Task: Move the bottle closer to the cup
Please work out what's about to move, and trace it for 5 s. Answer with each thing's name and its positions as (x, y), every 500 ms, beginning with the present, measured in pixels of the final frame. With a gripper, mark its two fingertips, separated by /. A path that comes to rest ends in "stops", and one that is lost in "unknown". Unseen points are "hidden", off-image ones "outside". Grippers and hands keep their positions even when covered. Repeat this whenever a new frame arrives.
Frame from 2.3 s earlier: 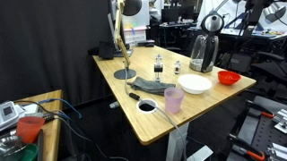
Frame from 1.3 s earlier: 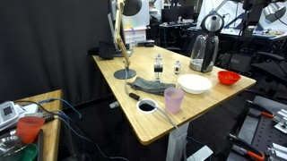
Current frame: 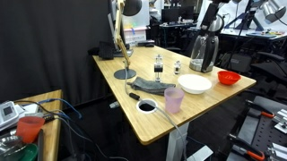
black robot gripper: (200, 35)/(206, 35) (185, 34)/(195, 36) (163, 39)/(176, 40) (157, 41)/(172, 42) (154, 42)/(171, 43) (151, 46)/(169, 46) (150, 49)/(168, 49) (150, 52)/(168, 51) (150, 55)/(169, 54) (151, 58)/(169, 56) (152, 61)/(169, 59)

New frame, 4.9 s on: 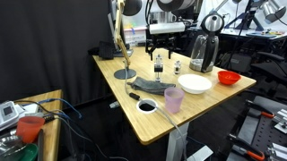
clear bottle with black band: (158, 68) (158, 68) (158, 67) (157, 62) (160, 57) (168, 51) (178, 50) (186, 53) (190, 57) (197, 63) (205, 70)
black robot gripper: (152, 60)/(170, 59) (152, 62)/(167, 61) (153, 61)/(165, 60) (153, 57)/(163, 57) (156, 51)/(166, 52) (165, 44)/(174, 46) (174, 43)/(184, 44) (182, 46)/(191, 46) (187, 48)/(195, 48) (194, 54)/(201, 53) (203, 61)/(208, 58)

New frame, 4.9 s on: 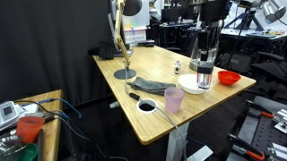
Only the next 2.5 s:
clear bottle with black band: (205, 69) (203, 75) (194, 84) (193, 86) (193, 88) (194, 90)
black robot gripper: (204, 60)/(208, 58) (201, 66)/(207, 64) (190, 76)/(199, 73) (189, 78)/(199, 75) (188, 80)/(200, 77) (185, 80)/(203, 75)

